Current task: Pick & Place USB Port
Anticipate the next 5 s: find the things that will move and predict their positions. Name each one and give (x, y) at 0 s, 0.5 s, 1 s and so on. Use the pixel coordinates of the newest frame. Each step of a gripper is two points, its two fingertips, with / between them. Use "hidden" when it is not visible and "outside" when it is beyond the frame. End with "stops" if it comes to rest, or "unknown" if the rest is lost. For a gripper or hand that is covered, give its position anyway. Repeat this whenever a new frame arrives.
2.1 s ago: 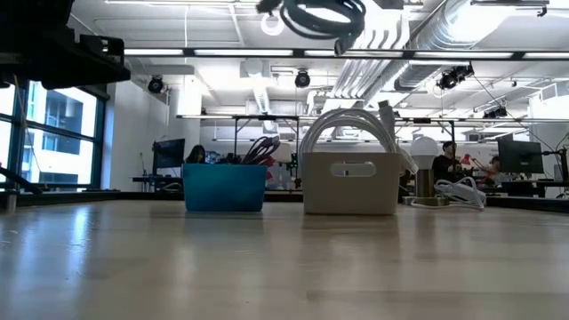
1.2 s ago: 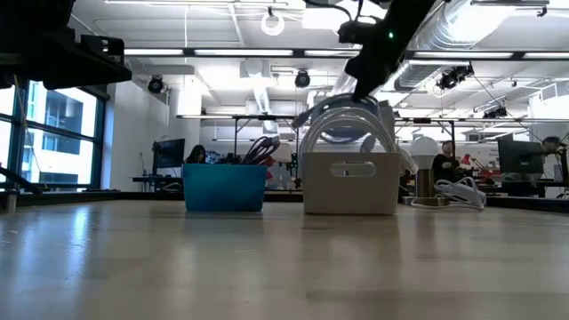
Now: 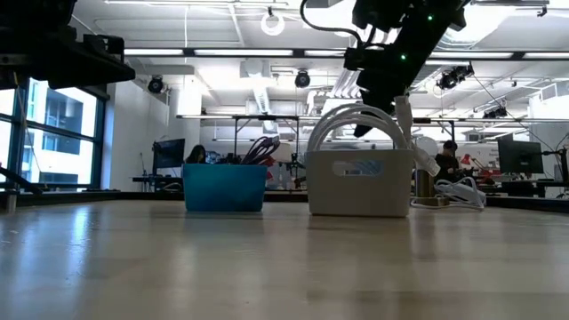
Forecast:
robot's left gripper: (131, 74)/(128, 74) (131, 75)/(128, 75) (132, 75)/(128, 75) (131, 74)/(127, 75) (128, 73)/(124, 73) (128, 73)/(124, 73) (128, 73)/(124, 73) (127, 79)/(123, 79) (127, 78)/(123, 78) (126, 78)/(123, 78) (130, 62)/(127, 61)
robot's right gripper: (358, 135)/(361, 134) (367, 62)/(370, 67) outside outside/(522, 36) outside outside outside outside outside outside outside

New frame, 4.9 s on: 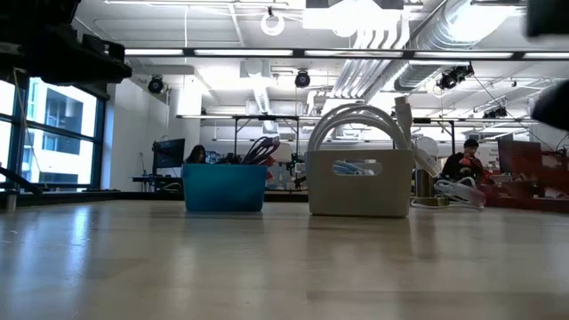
red bundled USB cable: (544, 178) (480, 89) (411, 71) (342, 53) (273, 36) (273, 36) (272, 37) (272, 37) (270, 38) (266, 38) (221, 40)
robot's left gripper: (127, 72)/(124, 72) (140, 56)/(129, 54) (162, 53)/(141, 38) (169, 44)/(147, 25) (188, 35)/(174, 13) (205, 20)/outside (247, 6)/outside outside outside outside (222, 18)/(222, 19)
robot's right gripper: outside (450, 72)/(448, 74) (350, 67)/(349, 68) (269, 29)/(269, 29) (256, 6)/(256, 6) (257, 9)/(257, 9) (255, 5)/(255, 5) (256, 7)/(256, 7) (256, 8)/(256, 8) (258, 4)/(255, 11) (274, 0)/(268, 13)

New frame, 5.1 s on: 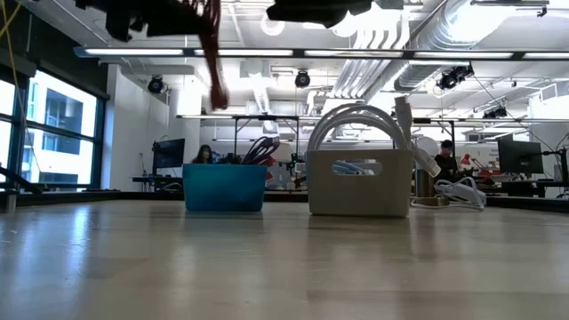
red bundled USB cable: (210, 40) (207, 102) (210, 138) (214, 144) (217, 145) (221, 146) (226, 148) (244, 165) stops
robot's left gripper: (213, 27)/(213, 28) (210, 85)/(209, 86) (213, 114)/(212, 114) (222, 121)/(221, 123) (223, 121)/(219, 125) (230, 108)/(226, 112) (232, 102)/(229, 106) (212, 71)/(207, 74) (153, 38)/(138, 35) (120, 37)/(104, 32) (139, 54)/(120, 51)
robot's right gripper: outside/(269, 12) outside/(271, 10) outside/(271, 10) outside/(272, 11) (282, 3)/(273, 15) (286, 13)/(277, 24) (287, 14)/(278, 25) (292, 23)/(282, 33) (294, 28)/(283, 36) stops

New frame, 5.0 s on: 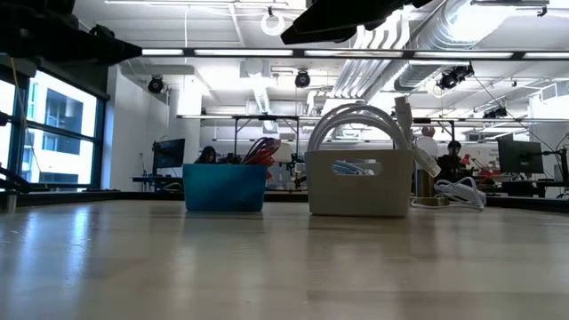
robot's left gripper: (139, 54)/(120, 51) (146, 73)/(127, 78) (145, 82)/(125, 92) (146, 86)/(126, 93) (140, 94)/(139, 95) (143, 93)/(142, 94) stops
robot's right gripper: (296, 27)/(285, 38) (300, 29)/(287, 41) (300, 28)/(287, 40) (299, 29)/(287, 41) (315, 2)/(294, 22) outside outside (483, 23)/(453, 42) (461, 67)/(441, 76) (452, 65)/(435, 75) (453, 79)/(434, 89)

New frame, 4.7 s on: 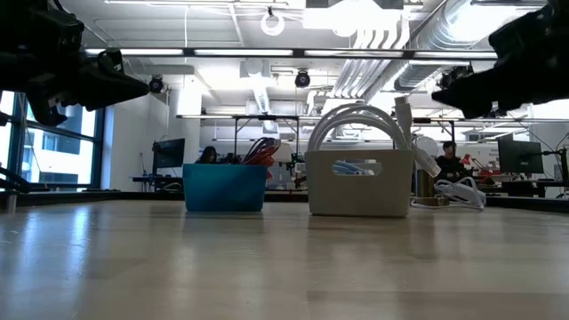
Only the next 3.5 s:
robot's right gripper: (450, 84)/(434, 93) (453, 84)/(434, 94) (443, 97)/(441, 97) stops

